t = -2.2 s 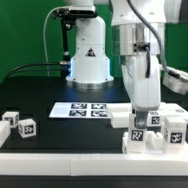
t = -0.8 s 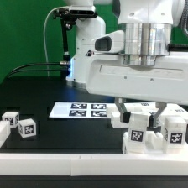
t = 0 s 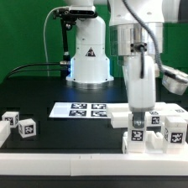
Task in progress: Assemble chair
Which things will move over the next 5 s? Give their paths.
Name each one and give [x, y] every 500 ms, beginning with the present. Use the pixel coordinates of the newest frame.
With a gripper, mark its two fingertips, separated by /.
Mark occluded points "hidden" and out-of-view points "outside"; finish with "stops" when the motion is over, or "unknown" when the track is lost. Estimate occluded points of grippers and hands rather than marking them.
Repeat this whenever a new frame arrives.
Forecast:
gripper: [138, 121]/[139, 125] [132, 119]/[144, 127] [124, 119]/[155, 126] [128, 122]/[146, 125] [134, 121]/[141, 125] [139, 121]/[137, 126] [134, 119]/[145, 126] [126, 120]/[152, 128] [124, 121]/[153, 126] [129, 121]/[138, 125] [131, 120]/[130, 125]

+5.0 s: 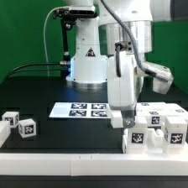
white chair leg: [137, 137] [137, 137] [137, 137] [137, 137] [137, 137] [137, 137] [137, 137] [137, 137] [137, 137] [137, 137] [136, 133]
white chair leg: [175, 137] [174, 137] [174, 137] [174, 137] [174, 137] [174, 137] [174, 137] [174, 137] [174, 137] [174, 137] [174, 133]
gripper: [131, 120]/[130, 125] [132, 119]/[127, 127] [132, 111]/[131, 120] [129, 109]/[139, 117] [121, 107]/[148, 110] [115, 104]/[150, 103] [106, 103]/[141, 103] [104, 119]/[139, 123] [111, 150]/[145, 153] [117, 152]/[144, 155] [124, 153]/[126, 153]

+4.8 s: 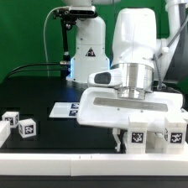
white chair leg: [137, 137] [135, 126] [132, 116] [130, 107] [129, 116] [129, 129] [123, 138] [119, 142] [129, 148] [133, 150] [134, 150]
white chair leg: [174, 137] [172, 127] [170, 118] [168, 109] [167, 117] [165, 128] [159, 139] [155, 144] [164, 149] [168, 151] [169, 151]
white chair seat: [152, 150] [150, 139] [148, 128] [146, 115] [144, 114] [143, 117] [138, 123] [135, 127] [143, 132] [146, 134] [147, 132]
gripper: [120, 152]/[132, 154] [123, 152]/[125, 152] [114, 117]/[115, 117] [122, 115]/[123, 115] [116, 109]/[117, 109] [118, 115]/[120, 115] [113, 118]/[114, 118] [110, 121]/[111, 121] [121, 128]/[122, 128] [119, 131]/[120, 131] [104, 132]/[131, 131]

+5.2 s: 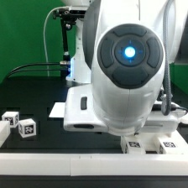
gripper: [102, 131]/[133, 131] [95, 122]/[130, 122] [93, 82]/[129, 81] [111, 77]/[143, 76] [117, 79]/[146, 81] [121, 83]/[149, 85] [126, 90]/[147, 96] [128, 93]/[143, 101] [134, 100]/[148, 109] [136, 109]/[147, 119] [136, 115]/[148, 125]

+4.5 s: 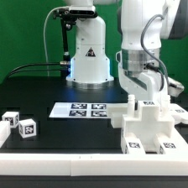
white chair backrest: [148, 114] [146, 113] [144, 112] [142, 111] [131, 83] [135, 73] [142, 71] [144, 74] [150, 76] [148, 81] [152, 87]
gripper: [136, 109]/[147, 119] [136, 115]/[148, 125] [140, 117]/[147, 123] [136, 115]/[142, 119] [130, 79]/[139, 81] [132, 76]/[143, 78] [149, 74]/[162, 75] [156, 77]/[171, 77] [158, 79]/[172, 79] [156, 84]/[170, 84] [160, 89]/[174, 89]

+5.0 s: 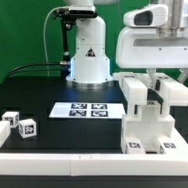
white chair leg: [135, 151] [131, 150] [128, 149] [123, 151] [120, 152] stops
white chair leg: [170, 151] [166, 150] [162, 149] [158, 151] [155, 152] stops
white chair seat: [148, 129] [145, 128] [142, 127] [137, 129] [134, 130] stops
white chair backrest: [152, 87] [149, 92] [146, 98] [139, 105] [135, 109] stops
gripper: [160, 89]/[174, 89] [162, 93]/[176, 93] [154, 101]/[169, 101] [154, 102]/[169, 102] [143, 101]/[176, 102] [140, 83]/[174, 82] [128, 65]/[163, 64] [98, 71]/[132, 69] [78, 77]/[112, 75] [25, 98]/[59, 94] [18, 107]/[51, 101]

